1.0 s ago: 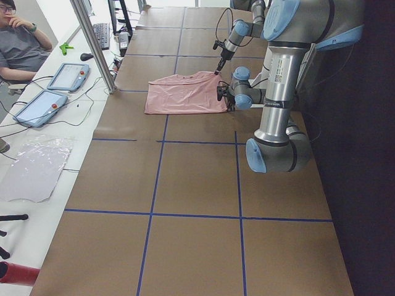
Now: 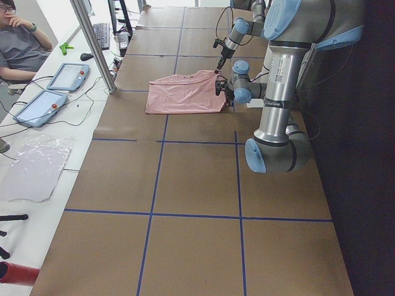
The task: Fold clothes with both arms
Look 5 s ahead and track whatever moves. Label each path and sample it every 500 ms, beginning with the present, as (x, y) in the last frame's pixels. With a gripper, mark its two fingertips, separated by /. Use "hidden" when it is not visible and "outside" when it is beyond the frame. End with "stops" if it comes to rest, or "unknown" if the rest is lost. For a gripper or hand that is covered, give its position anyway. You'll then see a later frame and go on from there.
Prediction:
pink shirt: (187, 93) (187, 93) (187, 93) (187, 93) (187, 93) (187, 93) (189, 92) (197, 89) (201, 87) (198, 90) (195, 92)
robot's left gripper: (226, 106)/(226, 105) (226, 109)/(226, 106) (226, 114)/(226, 106) (225, 109)/(225, 100) (225, 113)/(225, 105) (224, 113)/(224, 107) (224, 107)/(224, 107) (228, 91)/(228, 90) (230, 73)/(230, 73) (212, 82)/(212, 82) (188, 88)/(188, 88)
robot's right gripper: (216, 73)/(216, 73) (216, 73)/(216, 73) (216, 74)/(216, 73) (216, 74)/(216, 73) (216, 74)/(216, 73) (216, 74)/(216, 73) (216, 74)/(216, 73) (221, 65)/(221, 65) (227, 54)/(227, 54) (212, 62)/(212, 61) (193, 65)/(194, 65)

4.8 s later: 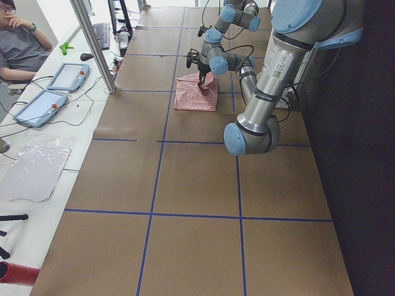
robot's left gripper: (200, 85)/(200, 85) (170, 99)/(171, 94) (159, 103)/(164, 93) (162, 100)/(170, 89) (149, 109)/(161, 100) (138, 151)/(154, 140) (153, 198)/(164, 180) (173, 208)/(180, 187) (175, 209)/(182, 188) (176, 210)/(183, 189) (175, 214)/(183, 192)
robot's right gripper: (202, 63)/(202, 62) (178, 72)/(179, 70) (166, 68)/(168, 61) (168, 55)/(169, 49) (171, 27)/(169, 21) (182, 7)/(179, 1) (197, 6)/(196, 0) (200, 6)/(200, 1) stops

